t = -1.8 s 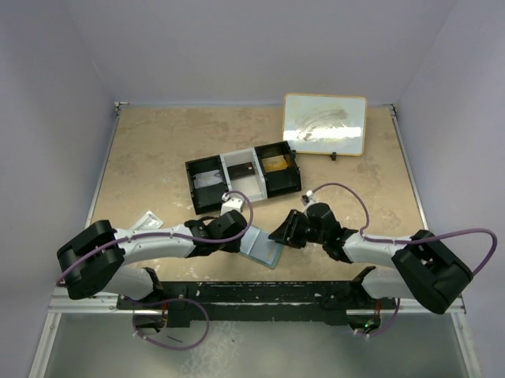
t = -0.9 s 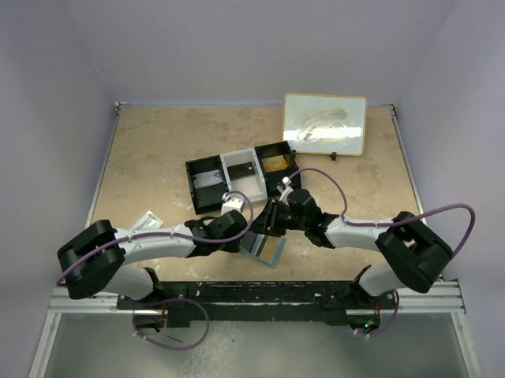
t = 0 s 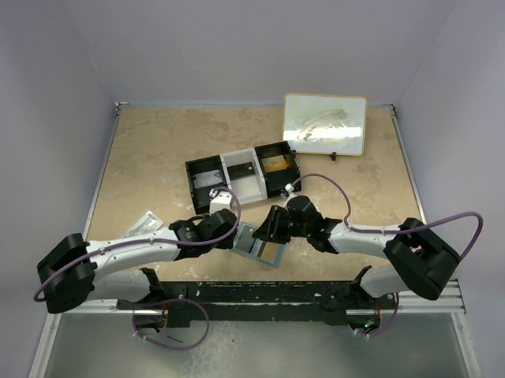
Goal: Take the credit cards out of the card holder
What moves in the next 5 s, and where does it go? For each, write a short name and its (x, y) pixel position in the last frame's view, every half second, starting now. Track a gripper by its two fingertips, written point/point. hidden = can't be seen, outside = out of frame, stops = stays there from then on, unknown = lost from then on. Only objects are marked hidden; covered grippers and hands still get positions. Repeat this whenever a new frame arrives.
black credit card: (247, 239) (248, 239) (247, 239) (248, 240) (249, 241) (249, 241) (249, 241) (249, 241) (250, 240) (255, 240) (258, 239)
robot's left gripper: (225, 236)/(233, 237) (234, 235)/(242, 236) (241, 236)/(249, 238) (237, 238)/(242, 239) (238, 242)/(242, 243) (240, 243)/(244, 244) (240, 242)/(243, 243) (239, 242)/(243, 242) stops
robot's right gripper: (253, 235)/(259, 237) (253, 237)/(259, 239) (252, 240)/(257, 242) (252, 242)/(255, 243) (251, 242)/(253, 243) (251, 241)/(253, 242) (253, 241)/(255, 243) (255, 243)/(256, 244) (255, 243)/(255, 243) (260, 240)/(260, 240) (264, 242)/(264, 242)

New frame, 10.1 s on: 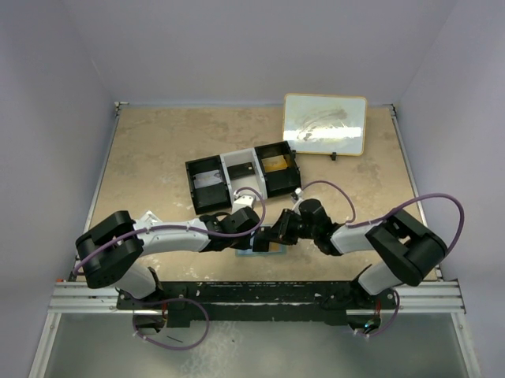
black credit card: (261, 239) (260, 239) (258, 239) (261, 235) (267, 233) (270, 214) (273, 192) (273, 177) (260, 168) (244, 165) hidden
robot's left gripper: (247, 241)/(249, 242) (247, 241)/(249, 242) (247, 241)/(249, 242) (243, 241)/(245, 241) (241, 230)/(245, 230) (207, 213)/(229, 214) (160, 196)/(189, 191) (131, 196)/(159, 184) stops
robot's right gripper: (262, 237)/(264, 238) (260, 236)/(262, 237) (260, 237)/(261, 238) (262, 235)/(262, 235) (268, 230)/(268, 230) (271, 217)/(271, 217) (274, 194)/(274, 194) (277, 175)/(277, 175) (262, 169)/(262, 169) (247, 166)/(247, 166) (245, 164)/(245, 164)

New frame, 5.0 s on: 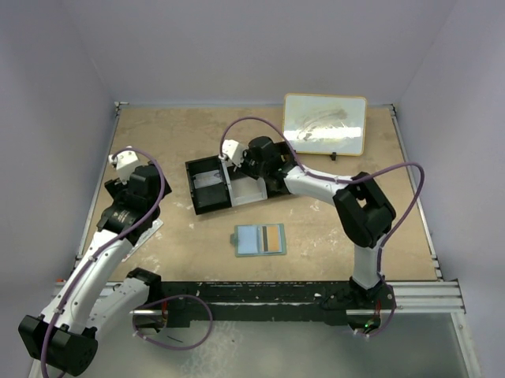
gold credit card: (271, 239) (271, 239) (271, 239) (271, 239) (271, 239) (271, 239) (271, 239) (271, 239) (271, 239) (271, 237) (266, 229)
robot's left gripper: (129, 194)/(156, 181) (129, 194)/(157, 181) (130, 194)/(157, 182) (131, 194)/(157, 182) (132, 194)/(158, 183) (138, 192)/(165, 182) (188, 195)/(209, 195) (235, 220)/(254, 228) (244, 222)/(262, 231) (244, 231)/(259, 238) (244, 245)/(258, 250)
robot's right gripper: (245, 164)/(245, 164) (242, 166)/(242, 166) (241, 169)/(241, 167) (237, 174)/(240, 164) (239, 166)/(246, 153) (266, 175)/(292, 169) (273, 241)/(288, 245) (274, 247)/(288, 252) (275, 248)/(288, 254) (272, 247)/(284, 254) (261, 231)/(277, 238)

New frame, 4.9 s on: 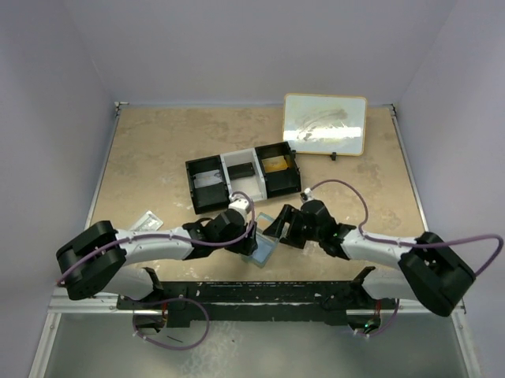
teal card holder: (261, 240) (262, 239) (262, 239) (261, 239) (260, 239) (259, 239) (258, 239) (258, 239) (256, 244) (248, 240) (249, 241)
gold credit card: (267, 229) (262, 228) (258, 228) (255, 228) (255, 228) (253, 229) (252, 229) (250, 231) (249, 240) (241, 239) (242, 239)
robot's left gripper: (242, 243)/(257, 248) (252, 260)/(266, 265) (243, 240)/(256, 244) (227, 227)/(242, 229) (241, 218)/(255, 221) (249, 223)/(260, 226) (247, 227)/(256, 230) (244, 229)/(253, 231) (236, 228)/(248, 231) (230, 235)/(242, 237) (230, 236)/(239, 237)
robot's right gripper: (264, 233)/(279, 240) (260, 226)/(278, 230) (261, 225)/(269, 228) (260, 235)/(265, 240) (261, 233)/(264, 239) (261, 233)/(265, 238) (262, 232)/(263, 234) (261, 232)/(261, 232) (259, 239)/(259, 239) (249, 233)/(250, 233) (250, 236)/(253, 236)

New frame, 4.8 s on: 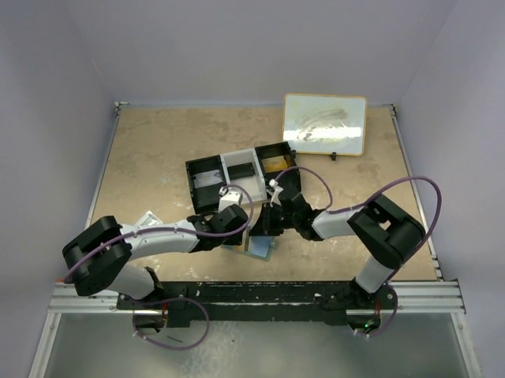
gold credit card: (241, 239) (245, 239) (245, 239) (245, 239) (246, 239) (248, 240) (248, 241) (248, 242) (247, 242) (247, 242) (251, 242)
robot's left gripper: (230, 235)/(241, 237) (233, 237)/(241, 237) (234, 238)/(240, 238) (234, 238)/(239, 238) (234, 239)/(238, 239) (234, 240)/(238, 240) (232, 239)/(238, 239) (243, 241)/(247, 241) (238, 242)/(242, 243) stops
robot's right gripper: (250, 234)/(252, 234) (250, 240)/(252, 241) (250, 241)/(252, 242) (250, 241)/(251, 242) (252, 242)/(252, 242) (255, 243)/(255, 243) (257, 244)/(257, 244) (257, 244)/(257, 244) (256, 242)/(258, 244) (255, 242)/(255, 242) (262, 243)/(262, 243)

